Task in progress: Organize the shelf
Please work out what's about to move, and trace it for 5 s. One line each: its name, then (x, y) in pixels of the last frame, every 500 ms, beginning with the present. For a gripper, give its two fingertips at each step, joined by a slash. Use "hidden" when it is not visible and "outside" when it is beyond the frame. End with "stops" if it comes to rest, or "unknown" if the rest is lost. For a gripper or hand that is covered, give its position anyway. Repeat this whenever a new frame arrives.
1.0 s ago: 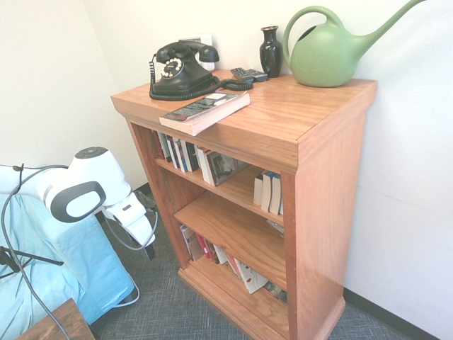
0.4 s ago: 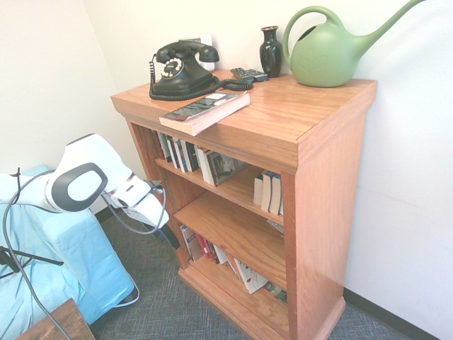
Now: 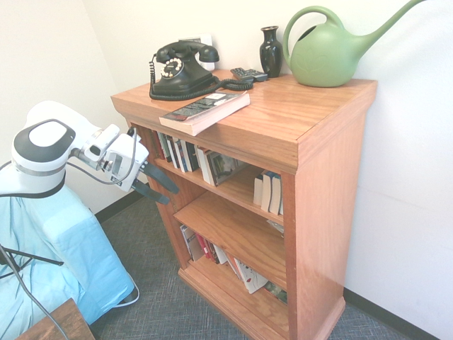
black paperback book: (205, 111) (205, 111) (205, 111) (205, 111) (204, 110) (203, 109) (202, 108) (193, 126) (181, 158) (174, 184) (191, 184)
gripper: (176, 191)/(167, 201) (170, 124)/(174, 152) (186, 109)/(189, 137) (191, 100)/(194, 128) (193, 98)/(196, 123) (195, 107)/(196, 119) (196, 112)/(196, 115) (169, 111)/(169, 114) (146, 157)/(146, 158) (164, 194)/(163, 195) (185, 195)/(183, 195)

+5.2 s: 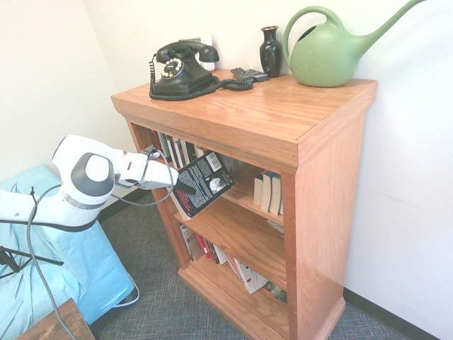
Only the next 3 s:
black paperback book: (198, 184) (206, 179) (214, 175) (218, 173) stops
gripper: (191, 191)/(190, 191) (202, 188)/(201, 188) (208, 179)/(206, 179) (214, 173)/(212, 172) (214, 173)/(213, 172) (208, 169)/(200, 168) unknown

